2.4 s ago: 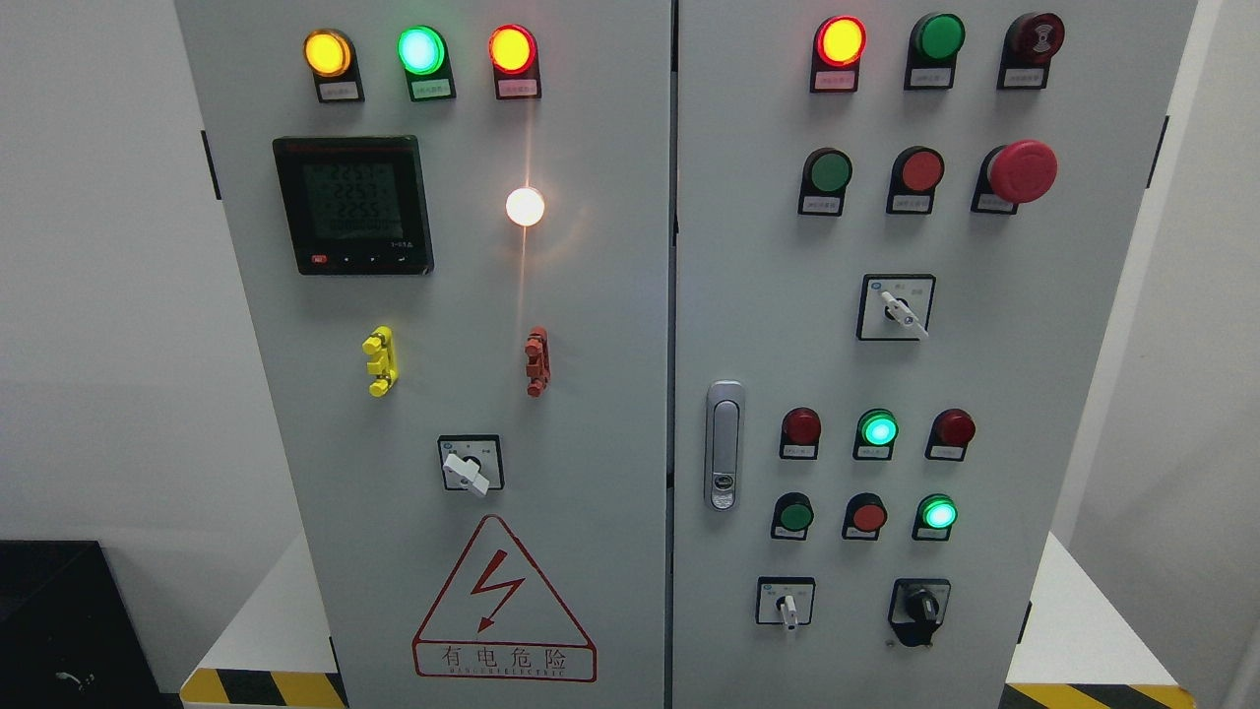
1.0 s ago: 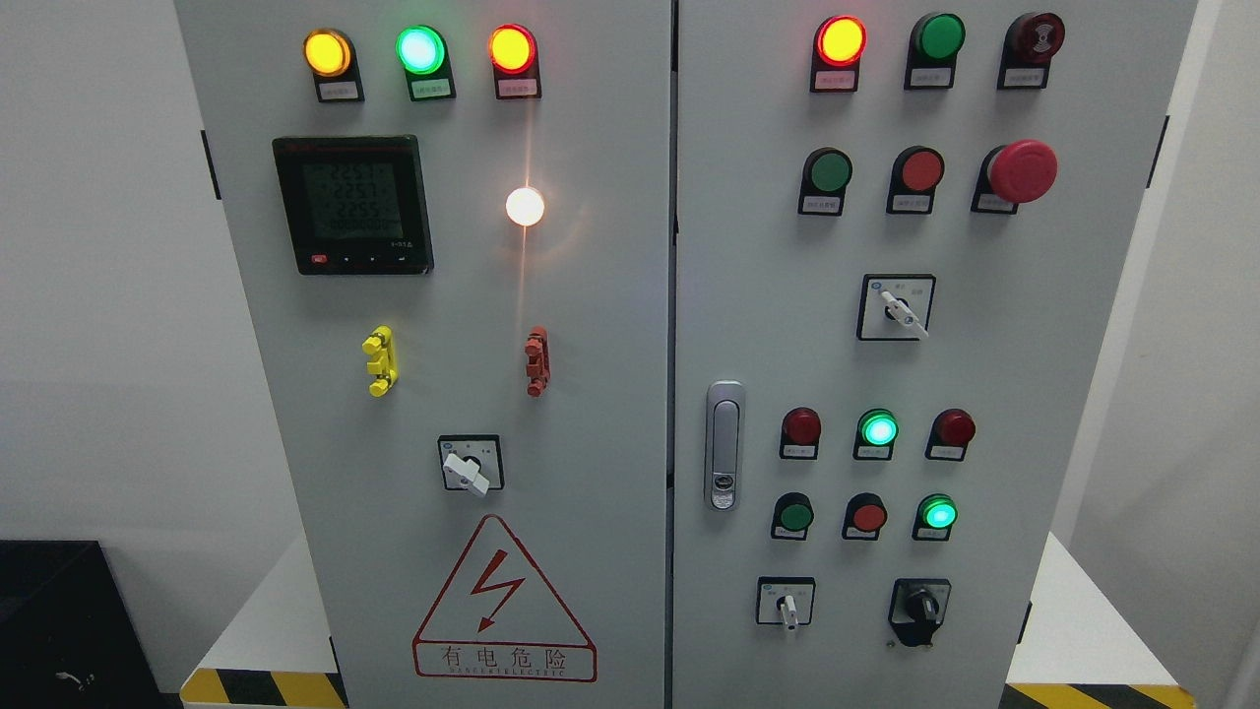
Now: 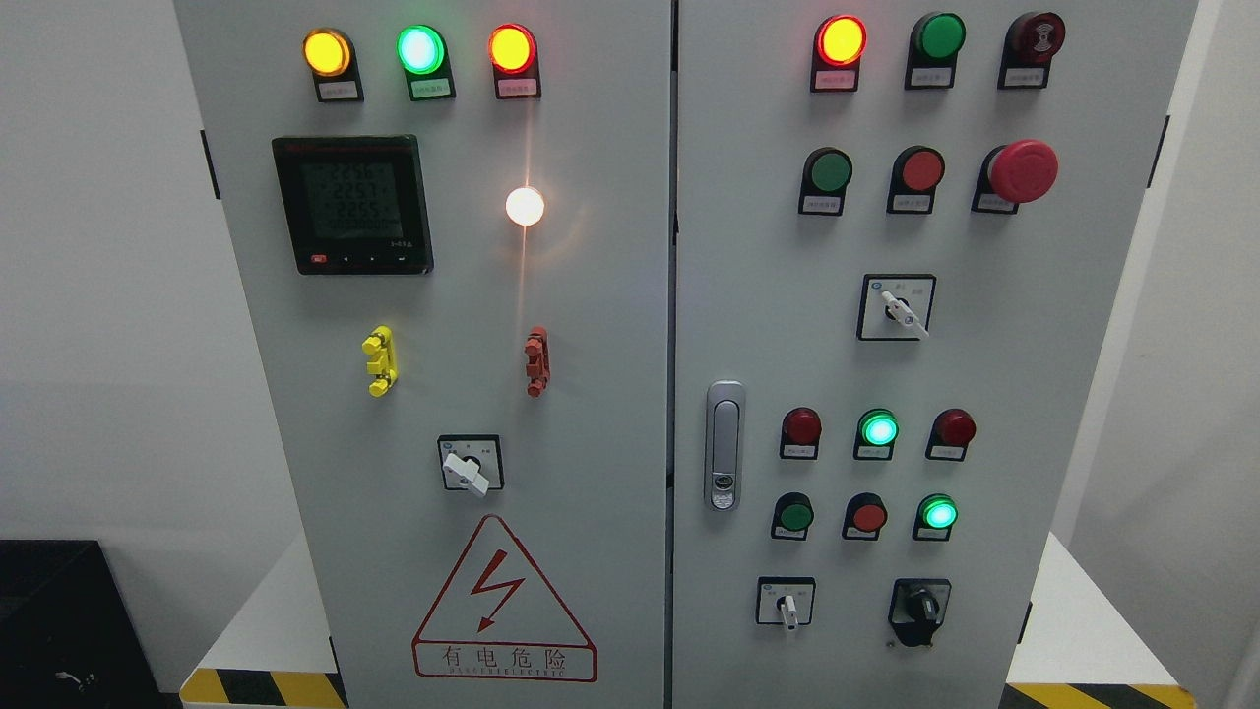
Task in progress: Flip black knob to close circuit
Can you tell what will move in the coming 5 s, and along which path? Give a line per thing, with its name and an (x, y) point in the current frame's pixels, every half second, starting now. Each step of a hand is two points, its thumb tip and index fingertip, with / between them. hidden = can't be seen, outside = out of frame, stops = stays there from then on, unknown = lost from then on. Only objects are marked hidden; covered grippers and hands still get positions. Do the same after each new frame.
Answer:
robot hand: outside outside (868, 663)/(941, 688) (878, 647)/(948, 679) (889, 636)/(959, 672) (901, 631)/(975, 667) (913, 633)/(986, 666) (926, 636)/(996, 666) stops

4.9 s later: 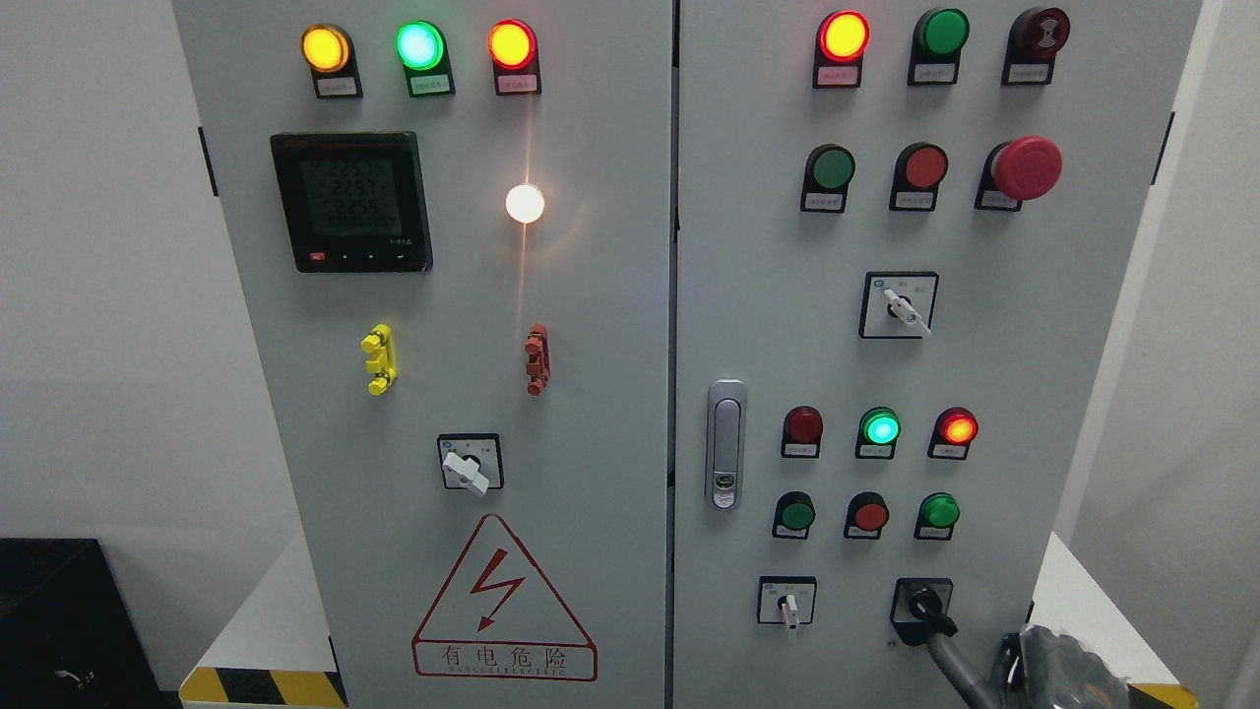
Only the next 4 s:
robot hand: (935, 638)/(1004, 666) (925, 634)/(992, 666) (903, 632)/(973, 668) (892, 654)/(958, 686) (886, 676)/(953, 701) outside outside outside outside

